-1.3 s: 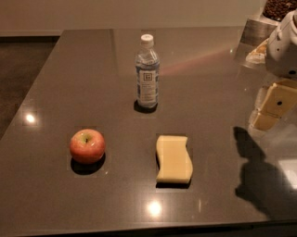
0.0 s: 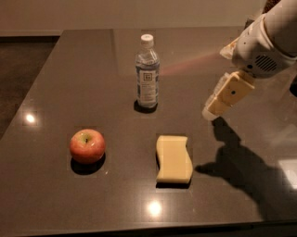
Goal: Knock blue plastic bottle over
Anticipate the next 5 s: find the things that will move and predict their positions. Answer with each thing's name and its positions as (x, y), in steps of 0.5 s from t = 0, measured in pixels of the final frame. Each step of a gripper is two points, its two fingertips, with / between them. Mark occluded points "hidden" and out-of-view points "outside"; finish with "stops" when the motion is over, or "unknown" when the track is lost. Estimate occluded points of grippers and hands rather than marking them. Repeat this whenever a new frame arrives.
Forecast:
clear plastic bottle with blue label: (148, 75) (148, 75) (146, 75) (145, 75) (143, 75) (145, 67) (155, 66) (168, 72) (179, 84) (176, 92) (168, 98)
robot gripper: (207, 116)/(222, 53) (171, 105)/(193, 53) (150, 97)/(171, 56) (137, 89)/(152, 61) (124, 82)/(134, 66) (127, 74)/(135, 59) (138, 75)/(145, 60) (154, 84)/(158, 68) (165, 95)/(168, 79) (165, 108)/(168, 87) (165, 117)/(168, 86)

